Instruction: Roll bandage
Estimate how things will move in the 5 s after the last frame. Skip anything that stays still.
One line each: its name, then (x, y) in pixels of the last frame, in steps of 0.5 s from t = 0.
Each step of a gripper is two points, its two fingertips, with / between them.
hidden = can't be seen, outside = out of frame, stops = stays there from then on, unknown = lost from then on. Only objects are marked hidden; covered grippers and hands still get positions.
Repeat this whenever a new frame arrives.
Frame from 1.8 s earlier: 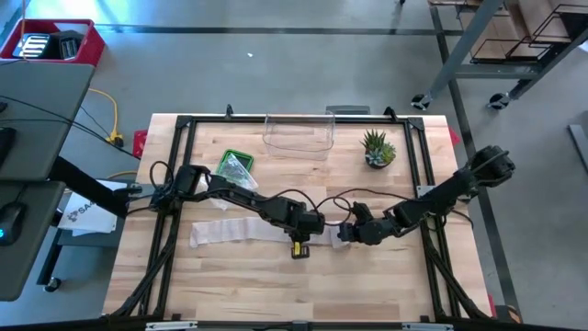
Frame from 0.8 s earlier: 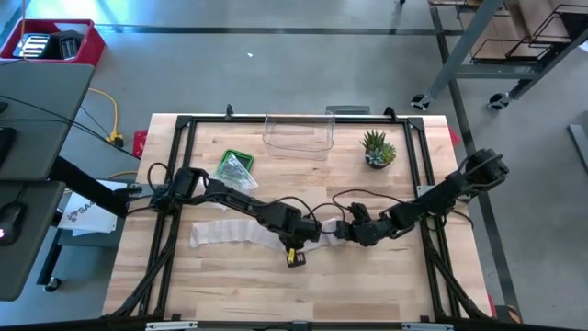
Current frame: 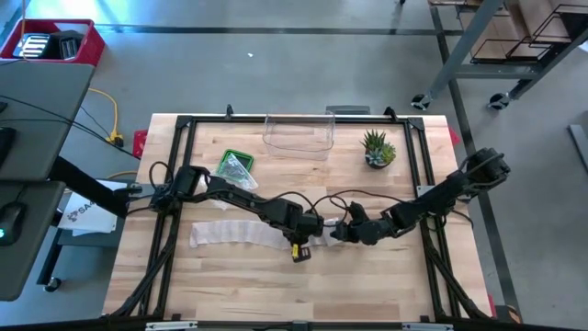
robot's left gripper: (302, 240)/(302, 240) (306, 240)/(306, 240) (307, 237)/(307, 237) (314, 228)/(314, 228) (322, 208)/(323, 212) (323, 229)/(323, 230) (303, 223)/(303, 223) (283, 222)/(283, 222) (273, 231)/(273, 231) (261, 230)/(261, 230) (254, 233)/(254, 233)
robot's right gripper: (330, 234)/(330, 234) (329, 233)/(329, 233) (329, 234)/(329, 234) (335, 226)/(335, 226) (350, 220)/(350, 220) (348, 231)/(348, 231) (345, 233)/(345, 233) (332, 232)/(332, 232) (321, 232)/(321, 232) (323, 235)/(323, 235) (327, 232)/(327, 232)

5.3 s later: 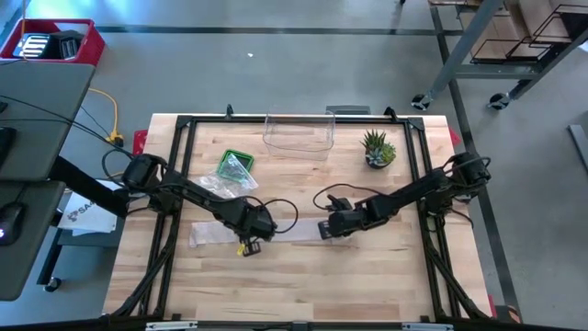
robot's left gripper: (249, 231)/(249, 231) (243, 238)/(243, 238) (262, 236)/(262, 236) (288, 238)/(288, 238) (282, 237)/(282, 237) (282, 236)/(282, 236) (282, 238)/(282, 238) (281, 239)/(281, 239) (267, 247)/(267, 247) (261, 249)/(261, 249) (266, 243)/(266, 243)
robot's right gripper: (329, 231)/(329, 231) (331, 229)/(331, 229) (321, 230)/(321, 230) (323, 231)/(323, 231) (324, 230)/(324, 230) (317, 224)/(317, 224) (326, 233)/(326, 233) (327, 228)/(327, 228) (331, 227)/(331, 227) (331, 227)/(331, 227) (323, 228)/(323, 228)

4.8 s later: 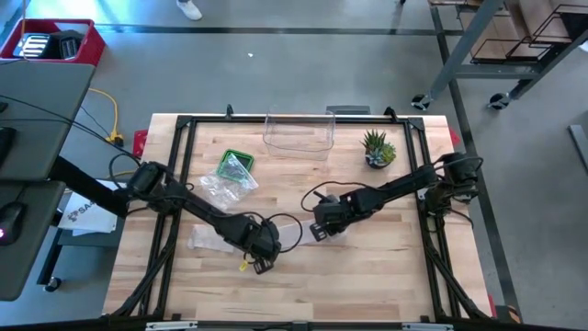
robot's left gripper: (263, 247)/(263, 247) (270, 237)/(270, 237) (315, 238)/(315, 238) (319, 234)/(319, 234) (325, 232)/(325, 232) (324, 231)/(324, 231) (316, 227)/(316, 227) (305, 228)/(305, 228) (289, 234)/(289, 234) (308, 225)/(308, 225) (292, 225)/(292, 225)
robot's right gripper: (325, 231)/(325, 231) (329, 215)/(329, 215) (352, 225)/(352, 225) (343, 230)/(343, 230) (338, 229)/(338, 229) (333, 229)/(333, 229) (331, 227)/(331, 227) (330, 228)/(330, 228) (316, 230)/(316, 230) (337, 241)/(337, 241) (329, 245)/(330, 245)

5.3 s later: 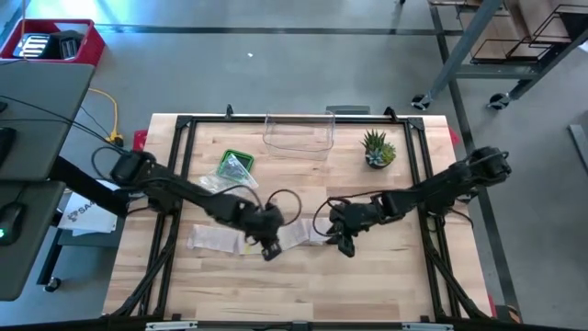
robot's left gripper: (278, 240)/(278, 240) (278, 227)/(278, 227) (289, 206)/(289, 206) (296, 209)/(297, 215) (295, 210)/(299, 220) (294, 210)/(300, 219) (294, 210)/(299, 219) (287, 217)/(291, 228) stops
robot's right gripper: (326, 242)/(326, 233) (320, 222)/(322, 210) (321, 217)/(323, 203) (325, 230)/(327, 216) (319, 229)/(322, 216) (321, 231)/(322, 217) (324, 232)/(324, 211) (318, 223)/(327, 207) (323, 243)/(323, 222) (315, 244)/(316, 222) (314, 238)/(316, 215)

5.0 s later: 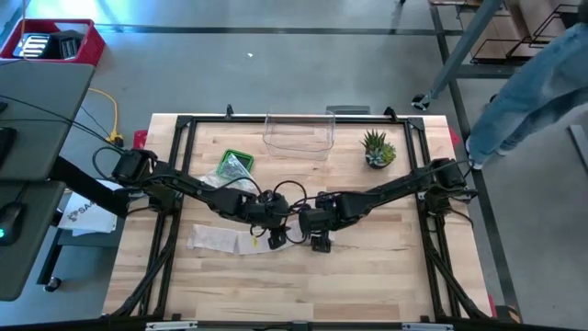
robot's left gripper: (287, 216)/(290, 228) (288, 218)/(290, 230) (288, 218)/(290, 230) (291, 214)/(294, 226) (292, 212)/(295, 223) (293, 221)/(298, 231) (292, 225)/(297, 236) (292, 225)/(296, 236) (292, 224)/(297, 234) (288, 229)/(293, 239) (278, 227)/(282, 238)
robot's right gripper: (314, 238)/(316, 215) (315, 235)/(322, 215) (317, 231)/(325, 210) (317, 231)/(324, 210) (322, 237)/(325, 221) (318, 238)/(321, 223) (320, 236)/(323, 221) (319, 232)/(321, 224) (320, 228)/(320, 228) (322, 227)/(322, 227) (328, 228)/(328, 228)

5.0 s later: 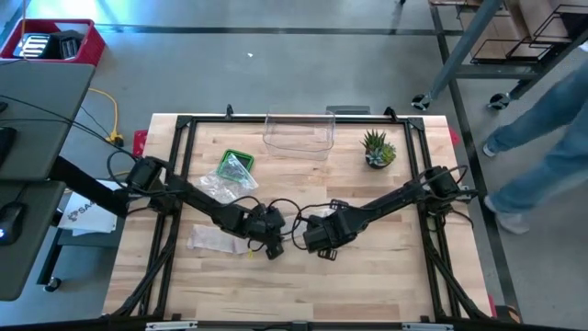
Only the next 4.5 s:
robot's left gripper: (278, 227)/(282, 238) (282, 233)/(285, 244) (281, 234)/(285, 245) (281, 237)/(285, 248) (281, 237)/(284, 248) (282, 232)/(285, 243) (292, 220)/(295, 231) stops
robot's right gripper: (328, 228)/(328, 228) (321, 223)/(321, 223) (322, 224)/(322, 224) (322, 231)/(323, 228) (328, 233)/(328, 222) (316, 216)/(317, 208) (322, 215)/(323, 209) (321, 218)/(321, 212) (321, 222)/(322, 217) (324, 229)/(323, 223)

